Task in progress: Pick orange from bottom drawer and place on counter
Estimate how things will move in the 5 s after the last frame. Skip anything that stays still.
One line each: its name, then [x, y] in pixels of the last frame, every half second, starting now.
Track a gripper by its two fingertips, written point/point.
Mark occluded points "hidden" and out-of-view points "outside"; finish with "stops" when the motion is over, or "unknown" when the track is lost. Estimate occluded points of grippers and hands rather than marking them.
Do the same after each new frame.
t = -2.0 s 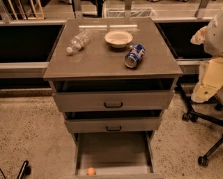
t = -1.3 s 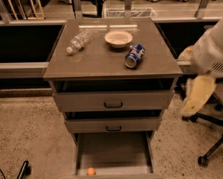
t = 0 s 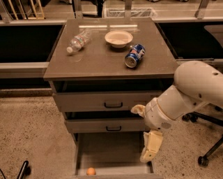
robot gripper: [132, 111]/[143, 160] [116, 115]/[126, 160] [109, 119]/[115, 159] [113, 115]/[115, 153] [114, 117]/[116, 154] [115, 125]/[120, 159] [115, 132]/[123, 164] [114, 135]/[122, 166] [110, 142]/[118, 172] [107, 148]/[110, 168] [104, 152]/[105, 166]

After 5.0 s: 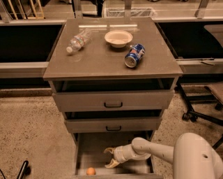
orange: [91, 172] [91, 172] [91, 172] [91, 172] [91, 172] [90, 172] [89, 171] [87, 171] [86, 171] [94, 158] [101, 145]
robot gripper: [104, 152]/[105, 166] [101, 157]/[103, 170] [99, 158]/[102, 170] [97, 157]/[100, 170] [93, 159]/[95, 172] [90, 161]/[94, 173] [86, 165]/[93, 174] [85, 165]/[92, 174] [84, 166]/[91, 174] [92, 153]/[97, 163] [99, 140]/[102, 151]

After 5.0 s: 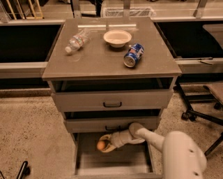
orange: [101, 145] [104, 143] [104, 144] [104, 144] [103, 144] [97, 138] [96, 130] [98, 129] [98, 126] [92, 98] [82, 64]
robot gripper: [99, 140]/[102, 151] [102, 138]/[105, 149] [102, 139]/[105, 150] [102, 139]/[104, 150] [100, 138]/[103, 151] [95, 132]/[98, 146] [93, 124]/[97, 138] [95, 122]/[100, 137] [94, 119]/[99, 134] [87, 90]/[95, 106] [76, 55]/[89, 73]

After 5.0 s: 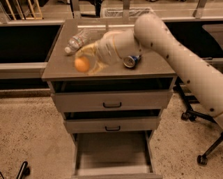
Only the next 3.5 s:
orange: [82, 64] [79, 47] [83, 40] [82, 48] [81, 52] [80, 54] [79, 56] [78, 56]
robot gripper: [76, 55]/[89, 73] [73, 38]/[84, 57] [78, 31]/[86, 48] [78, 40]/[85, 56] [77, 42]/[85, 61] [77, 40]/[86, 65] [77, 38]/[87, 68] [81, 35]/[93, 68]

